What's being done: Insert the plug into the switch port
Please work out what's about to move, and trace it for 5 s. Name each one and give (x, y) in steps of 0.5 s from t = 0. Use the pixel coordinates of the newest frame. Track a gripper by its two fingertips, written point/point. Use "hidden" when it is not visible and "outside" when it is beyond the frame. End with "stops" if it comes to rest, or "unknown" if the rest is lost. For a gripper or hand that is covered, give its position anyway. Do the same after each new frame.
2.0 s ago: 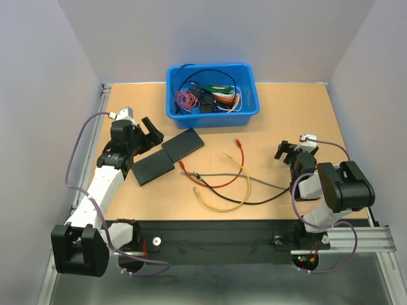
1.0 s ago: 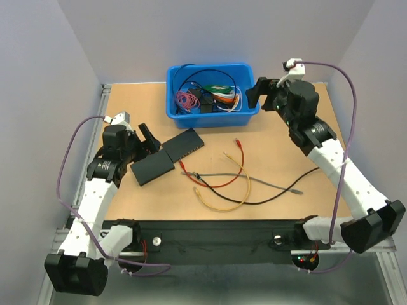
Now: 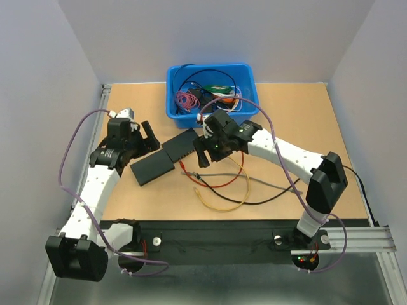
yellow ethernet cable: (230, 189) (230, 189) (230, 189) (234, 188) (215, 167) (202, 159) (191, 159) (186, 159) (182, 158) (180, 157) (180, 155)
robot's left gripper: (139, 150)/(158, 143) (141, 150)/(160, 143) (157, 145)/(177, 143) (153, 145)/(174, 140) (170, 132)/(184, 130) (185, 125)/(193, 126) (184, 122)/(188, 123) (183, 123)/(183, 123) (177, 120)/(177, 120) (174, 118)/(174, 118) (174, 118)/(174, 118)
robot's right gripper: (202, 165)/(216, 158) (198, 187)/(206, 182) (196, 196)/(203, 192) (210, 196)/(210, 196) (201, 152)/(201, 152) (189, 143)/(189, 143) (187, 139)/(187, 139) (190, 134)/(189, 133) (177, 119)/(185, 114) (179, 132)/(185, 128) (178, 135)/(181, 133)

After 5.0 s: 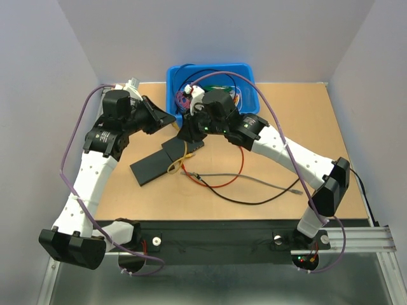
yellow ethernet cable: (180, 155) (181, 157) (181, 158) (180, 158) (193, 159) (223, 133) (205, 173) (209, 176) stops
black network switch: (153, 167) (153, 167) (153, 167) (153, 167) (153, 167) (153, 167) (153, 168) (153, 168) (155, 174) (159, 178) (161, 179)
robot's left gripper: (174, 118)/(174, 118) (174, 120)/(174, 120) (174, 121)/(174, 121) (174, 122)/(174, 122) (152, 132)/(163, 123) (134, 154)/(145, 144) (133, 162)/(143, 153) (135, 163)/(144, 155) (141, 169)/(149, 160) (147, 177)/(154, 167) (146, 170)/(154, 161)
robot's right gripper: (178, 135)/(181, 133) (174, 133)/(181, 128) (173, 130)/(177, 127) (175, 130)/(175, 130) (203, 131)/(203, 131) (213, 106)/(213, 106) (182, 177)/(182, 177) (181, 190)/(182, 190) (180, 189)/(180, 188) (182, 191)/(182, 191) (180, 195)/(180, 195)

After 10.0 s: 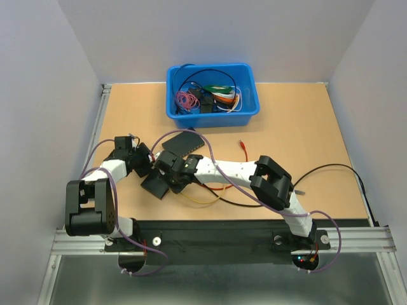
robot's left gripper: (154, 170)/(161, 162) (154, 169)/(162, 162) (155, 167)/(162, 160) (155, 167)/(162, 160) (155, 166)/(163, 159) (156, 165)/(163, 158) (157, 164)/(164, 157) stops

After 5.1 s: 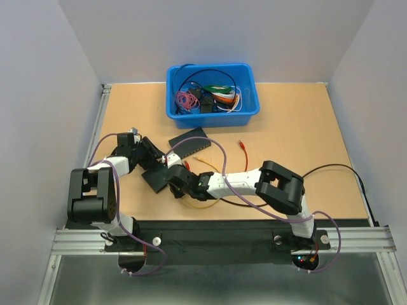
yellow ethernet cable: (203, 187) (203, 187) (203, 186) (204, 184) (206, 188) (210, 194) (209, 194) (210, 194) (210, 187) (211, 179) (210, 173)
black network switch: (162, 172) (162, 172) (163, 173) (164, 176) (166, 178) stops
robot's left gripper: (158, 162)/(165, 156) (158, 162)/(165, 156) (158, 163)/(165, 156) (160, 165)/(167, 158) (163, 169)/(169, 162) (162, 171)/(167, 162) (157, 173)/(163, 163) (156, 173)/(162, 163) (155, 172)/(162, 163) (155, 156)/(161, 151) (165, 153)/(170, 149)
robot's right gripper: (172, 186)/(173, 186) (172, 185)/(173, 185) (171, 185)/(172, 184) (169, 181)/(170, 181) (179, 191)/(179, 191) (181, 206)/(185, 201) (183, 206)/(190, 197) (184, 202)/(188, 196) (190, 199)/(190, 199) (191, 187)/(191, 187) (179, 170)/(179, 170)

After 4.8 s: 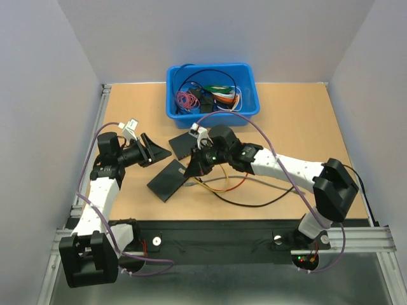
robot's left gripper: (165, 155)/(171, 152) (163, 151)/(168, 147) (158, 150)/(165, 149) (170, 162)/(175, 161) (172, 162)/(177, 162) (176, 164)/(181, 164) (175, 164)/(181, 164) (176, 166)/(179, 165) (177, 166)/(177, 166) (173, 167)/(173, 167) (169, 167)/(169, 167)
robot's right gripper: (184, 176)/(184, 176) (171, 165)/(171, 165) (183, 176)/(183, 176) (180, 170)/(180, 170) (178, 175)/(178, 175) (175, 177)/(175, 177) (176, 176)/(176, 176) (176, 175)/(176, 175) (175, 173)/(175, 173) (182, 169)/(185, 165) (160, 175)/(167, 168)

